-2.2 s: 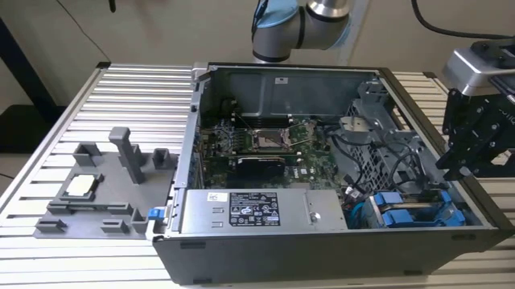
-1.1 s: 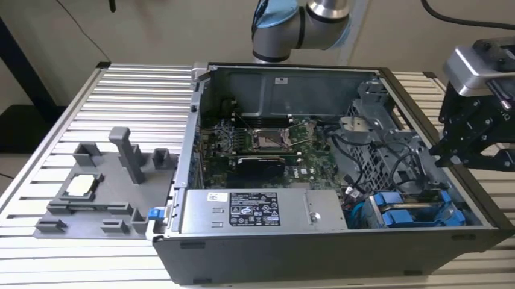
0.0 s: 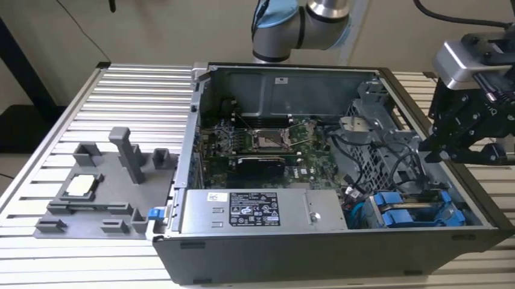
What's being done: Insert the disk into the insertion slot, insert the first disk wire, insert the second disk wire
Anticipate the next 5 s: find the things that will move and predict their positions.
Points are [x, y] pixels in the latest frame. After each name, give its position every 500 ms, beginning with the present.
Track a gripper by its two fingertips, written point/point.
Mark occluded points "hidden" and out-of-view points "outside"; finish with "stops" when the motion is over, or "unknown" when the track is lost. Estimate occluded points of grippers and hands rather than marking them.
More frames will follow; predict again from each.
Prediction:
gripper: [427, 147]/[432, 157] [421, 143]/[427, 153] [416, 138]/[421, 148] [410, 138]/[415, 148] [404, 138]/[409, 148] [396, 139]/[402, 148] [388, 139]/[393, 149] [383, 139]/[388, 149] [380, 140]/[385, 149] [378, 139]/[382, 149] [375, 134]/[379, 144]

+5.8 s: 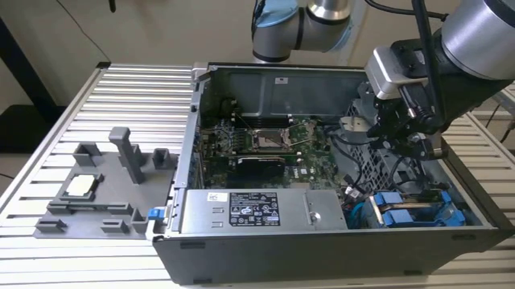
black disk cable: [354, 144] [354, 144] [354, 144] [354, 144] [354, 144] [354, 144] [355, 147] [355, 150] [356, 153] [357, 157] [361, 156]
gripper: [375, 135]/[379, 145] [375, 136]/[379, 146] [375, 138]/[379, 148] [375, 138]/[379, 148] [376, 141]/[378, 145] [376, 141]/[378, 145] [376, 141]/[378, 145] [378, 147]/[379, 151] [381, 157]/[383, 161] [385, 165]/[387, 169] [388, 167]/[390, 171]

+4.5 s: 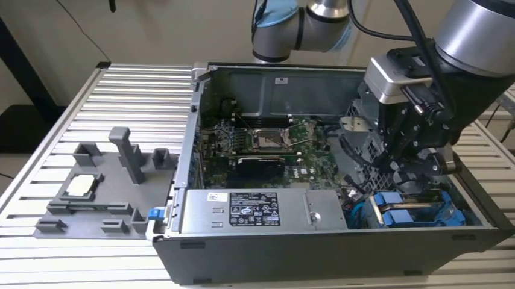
black disk cable: [357, 157] [361, 156] [365, 155] [369, 154] [373, 153] [376, 154] [379, 155] [382, 155] [385, 156] [388, 156] [389, 157]
gripper: [385, 165]/[387, 169] [388, 167]/[390, 171] [398, 169]/[400, 172] [403, 172]/[406, 175] [404, 174]/[407, 178] [407, 175]/[409, 179] [410, 177]/[412, 181] [412, 180]/[414, 184] [415, 183]/[417, 186] [418, 185]/[421, 188] [419, 186]/[421, 190]

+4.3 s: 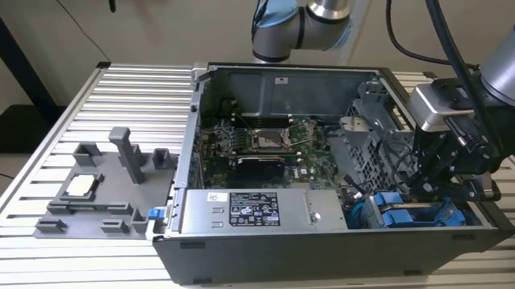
gripper: [417, 184]/[419, 188] [419, 185]/[421, 189] [419, 186]/[421, 190] [418, 186]/[420, 190] [418, 186]/[420, 190] [417, 188]/[419, 192] [416, 185]/[421, 193] [419, 181]/[424, 189] [424, 175]/[429, 183] [429, 169]/[434, 177] [431, 166]/[437, 175]

